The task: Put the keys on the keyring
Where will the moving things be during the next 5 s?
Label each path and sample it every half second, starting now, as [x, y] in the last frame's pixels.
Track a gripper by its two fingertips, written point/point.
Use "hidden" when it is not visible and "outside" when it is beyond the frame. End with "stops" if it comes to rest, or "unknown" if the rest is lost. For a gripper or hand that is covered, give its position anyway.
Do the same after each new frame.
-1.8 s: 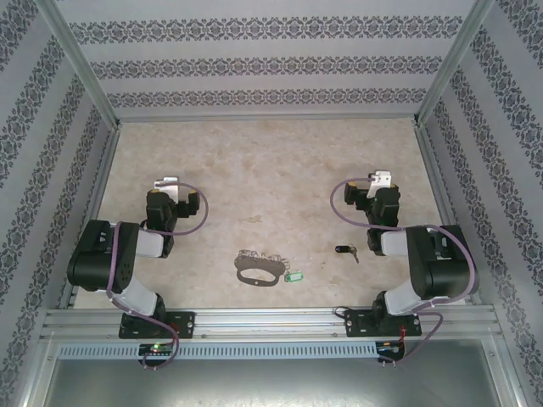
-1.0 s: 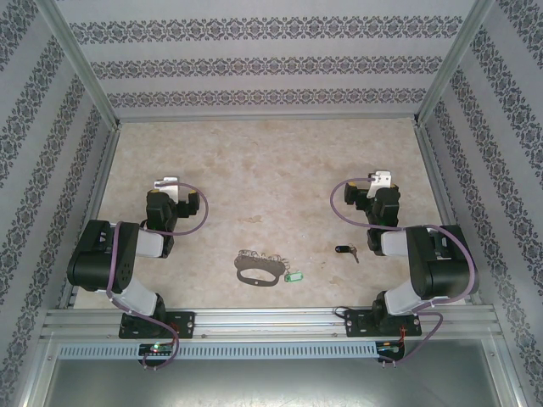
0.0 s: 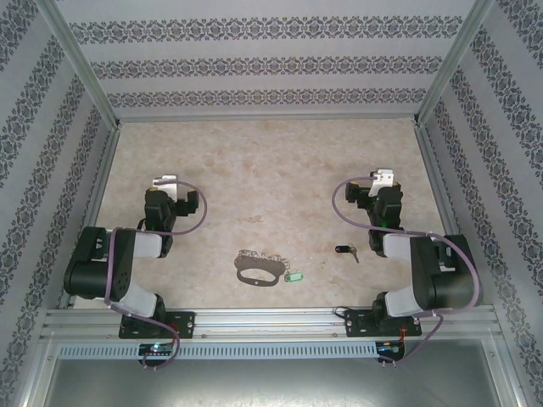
metal key holder plate with rings: [260, 268] [260, 268] [260, 268] [260, 268] [260, 268] [260, 268] [260, 268] [260, 268] [257, 266] [254, 264] [251, 261]
key with green tag: [294, 276] [294, 276] [294, 276] [294, 276] [294, 276] [294, 276] [294, 276] [294, 276] [291, 277] [287, 277] [281, 275]
robot's left gripper: [162, 188]/[191, 189] [157, 178]/[187, 178] [182, 189]/[207, 183] [205, 228]/[226, 224] [207, 235]/[226, 231] stops
robot's right gripper: [355, 180]/[384, 182] [349, 175]/[380, 175] [295, 207]/[319, 188] [268, 236]/[280, 222] [265, 254]/[276, 241] [264, 256]/[276, 244] [270, 261]/[280, 252] [273, 262]/[280, 256] [274, 267]/[277, 264] stops

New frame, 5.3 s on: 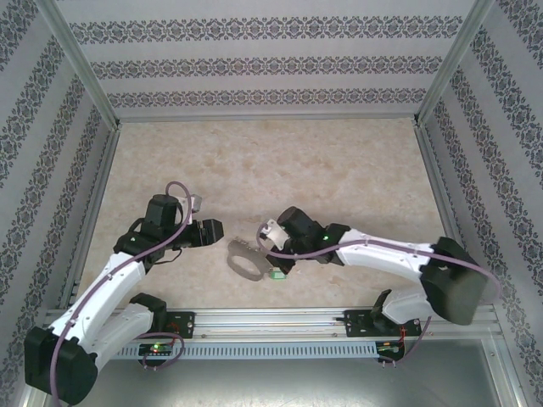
metal key holder plate with rings: [249, 259] [247, 252] [245, 244] [243, 236] [243, 237] [243, 238] [245, 237] [246, 236] [246, 238] [247, 241] [253, 238]
key with green tag: [277, 273] [274, 263] [270, 253] [266, 243] [261, 251] [261, 252] [263, 248] hidden hidden [256, 253] [255, 256]
robot's left gripper: [209, 232]/[224, 230] [217, 220]/[223, 228] [224, 217]/[227, 227] [236, 230]/[238, 241] [248, 234]/[249, 240] [250, 225]/[251, 231] [251, 224]/[253, 232] [255, 228]/[255, 228] [254, 230]/[254, 230] stops
robot's right gripper: [268, 258]/[268, 258] [257, 236]/[257, 235] [253, 231]/[253, 230] [255, 228]/[256, 228] [255, 230]/[255, 230] [255, 231]/[255, 231] [256, 231]/[256, 230] [257, 230]/[257, 229] [263, 233]/[266, 222] [268, 227]/[271, 218] [263, 235]/[265, 224]

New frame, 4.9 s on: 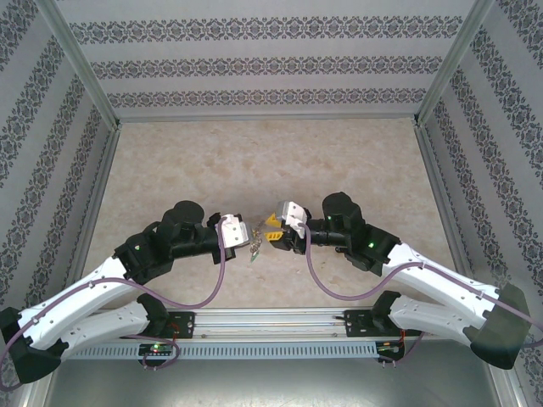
robot's right gripper: [264, 235]/[266, 224] [260, 235]/[261, 232] [260, 234]/[260, 233] [262, 234]/[262, 233] [261, 233]/[261, 233] [261, 234]/[261, 233] [262, 236]/[262, 235] [260, 237]/[260, 236] [260, 237]/[260, 236] [258, 239]/[259, 234] [263, 239]/[265, 230]

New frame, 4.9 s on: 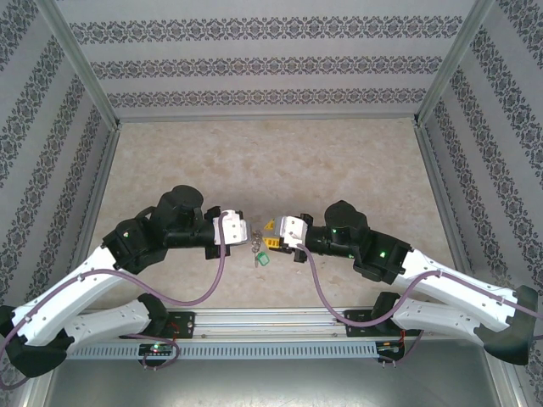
key with green tag: [262, 259] [253, 260] [252, 259] [256, 258] [254, 257] [257, 257] [259, 258] [253, 259] [246, 259] [244, 259] [244, 255]
robot's right gripper: [263, 239]/[265, 230] [258, 238]/[260, 230] [253, 236]/[253, 235] [252, 234]/[253, 233] [252, 232]/[252, 232] [256, 237]/[257, 226] [260, 230]/[261, 222] [254, 233]/[256, 224] [250, 238]/[252, 227] [249, 238]/[250, 229] [251, 233]/[251, 232]

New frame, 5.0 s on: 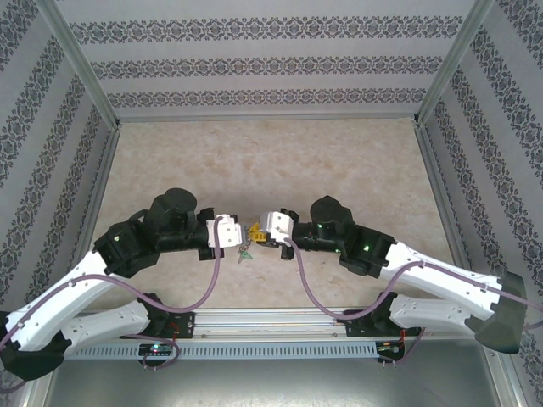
key with green tag: [244, 255] [243, 259] [249, 261] [252, 261] [254, 261] [255, 259] [257, 259] [252, 258] [247, 259] [248, 263] [252, 268]
robot's left gripper: [244, 232]/[244, 233] [243, 229]/[245, 234] [245, 228]/[246, 238] [252, 228]/[253, 237] [253, 233]/[253, 233] [251, 232]/[251, 232] [250, 233]/[250, 234] [249, 232]/[249, 233] [247, 234]/[247, 234] [243, 235]/[243, 236] [239, 245]/[239, 246]
robot's right gripper: [250, 233]/[251, 232] [255, 238]/[255, 237] [259, 235]/[259, 235] [257, 235]/[257, 234] [257, 235]/[257, 234] [258, 237]/[259, 231] [256, 235]/[257, 229] [254, 234]/[254, 233] [252, 236]/[253, 232] [263, 237]/[268, 223] [309, 214]/[326, 206]

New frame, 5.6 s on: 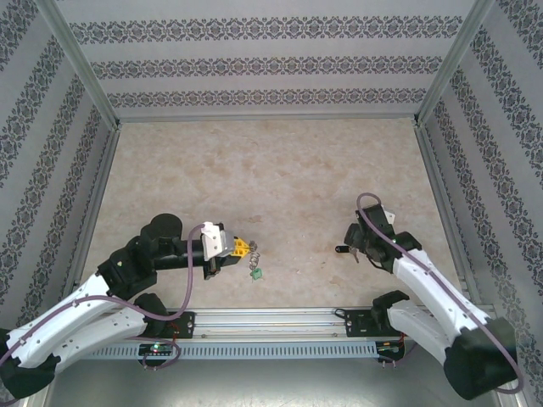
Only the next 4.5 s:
key with black tag: [347, 251] [347, 251] [347, 251] [347, 251] [347, 251] [346, 253] [346, 253] [346, 253] [343, 249] [332, 237]
robot's right gripper: [354, 235]/[375, 244] [343, 232]/[361, 238] [344, 239]/[359, 244] [345, 240]/[357, 245] [345, 244]/[354, 247] [347, 244]/[351, 246] [347, 244]/[351, 246] [347, 245]/[351, 246] [347, 246]/[348, 246] [324, 219]/[324, 218]

